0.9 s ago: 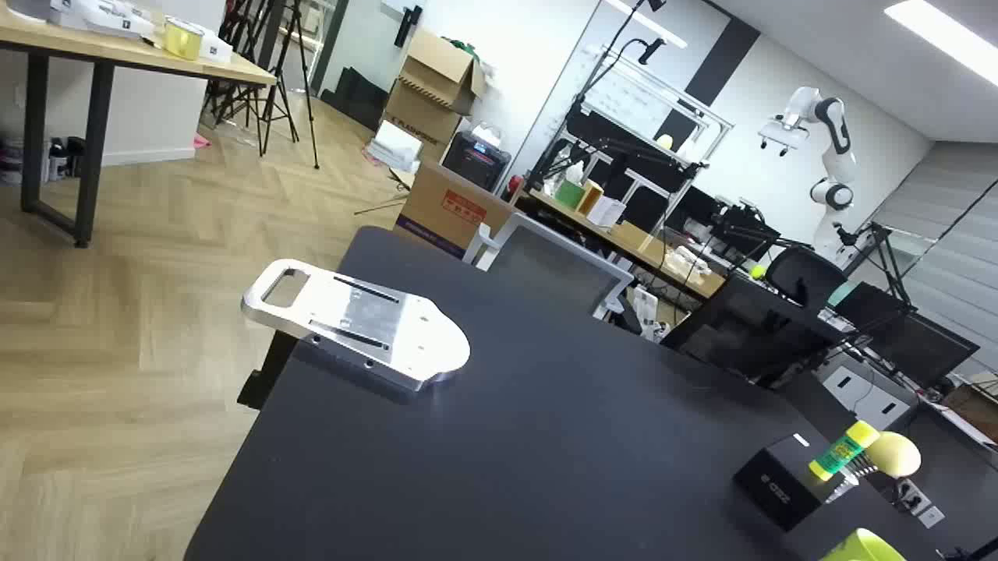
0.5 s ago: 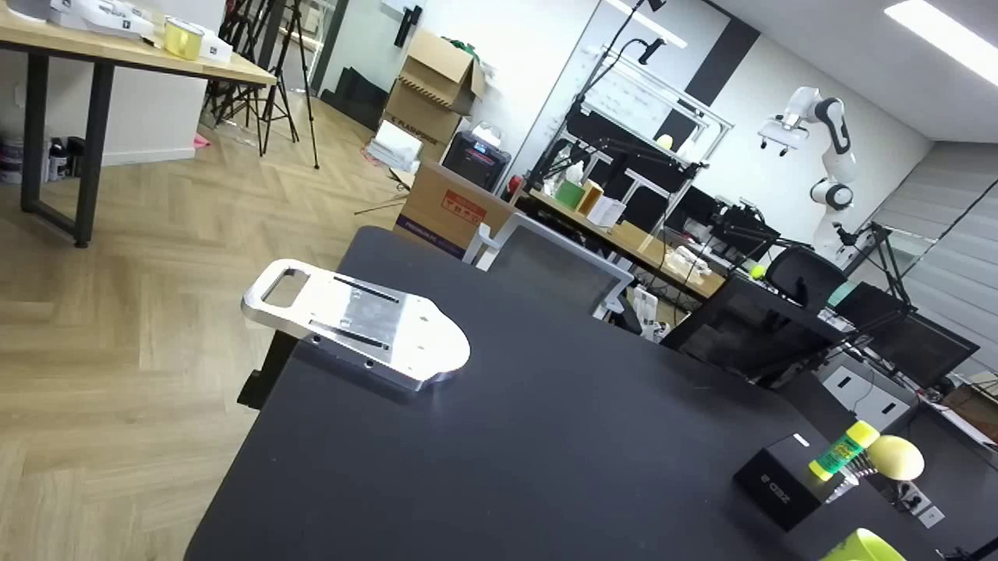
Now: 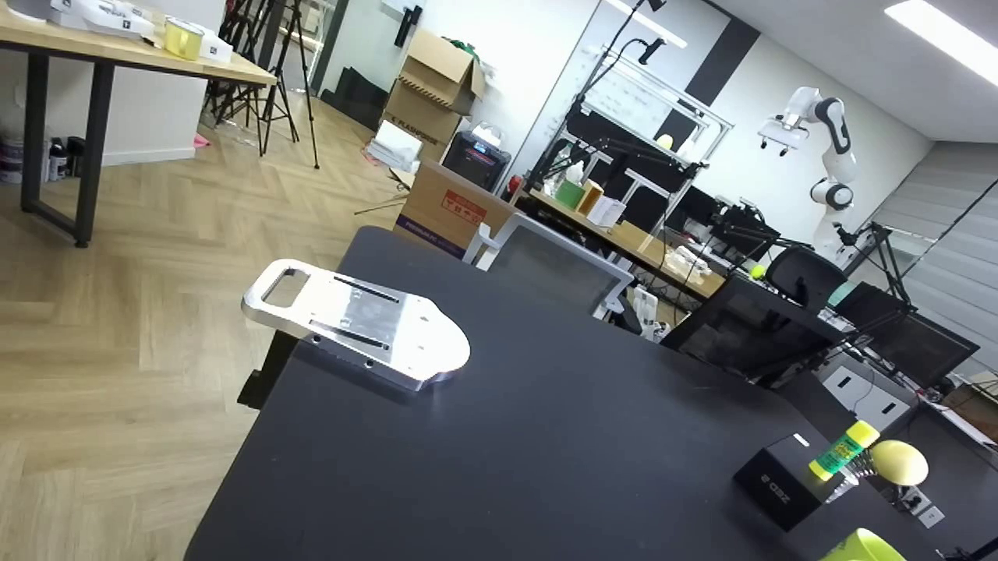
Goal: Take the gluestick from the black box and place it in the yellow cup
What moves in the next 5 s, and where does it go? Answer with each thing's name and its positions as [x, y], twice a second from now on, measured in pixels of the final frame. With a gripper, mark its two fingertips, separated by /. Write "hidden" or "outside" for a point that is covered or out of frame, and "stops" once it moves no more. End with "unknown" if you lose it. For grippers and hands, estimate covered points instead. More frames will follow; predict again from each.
green and yellow gluestick: [844, 450] [844, 450] [844, 450] [844, 450] [846, 450] [853, 450] [885, 469] [953, 515] [989, 546] [972, 553] [952, 558]
gripper: outside outside [994, 476]/[952, 456] [924, 477]/[880, 454] [883, 461]/[843, 444] [853, 455]/[833, 447] [898, 456]/[882, 450] outside/[996, 507] outside [991, 559]/[970, 546] outside/[938, 550]

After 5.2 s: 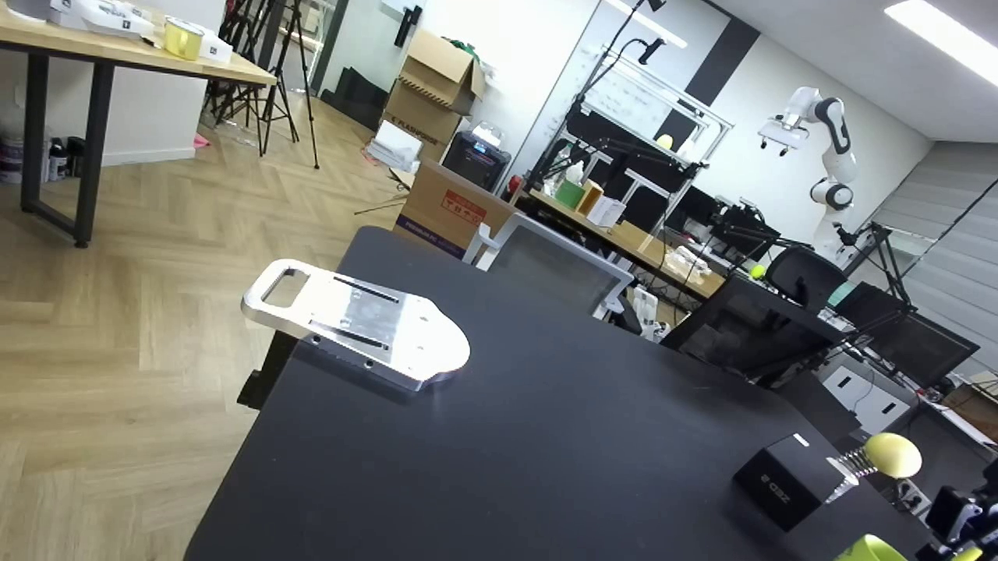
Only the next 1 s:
gripper: outside outside outside/[904, 543]

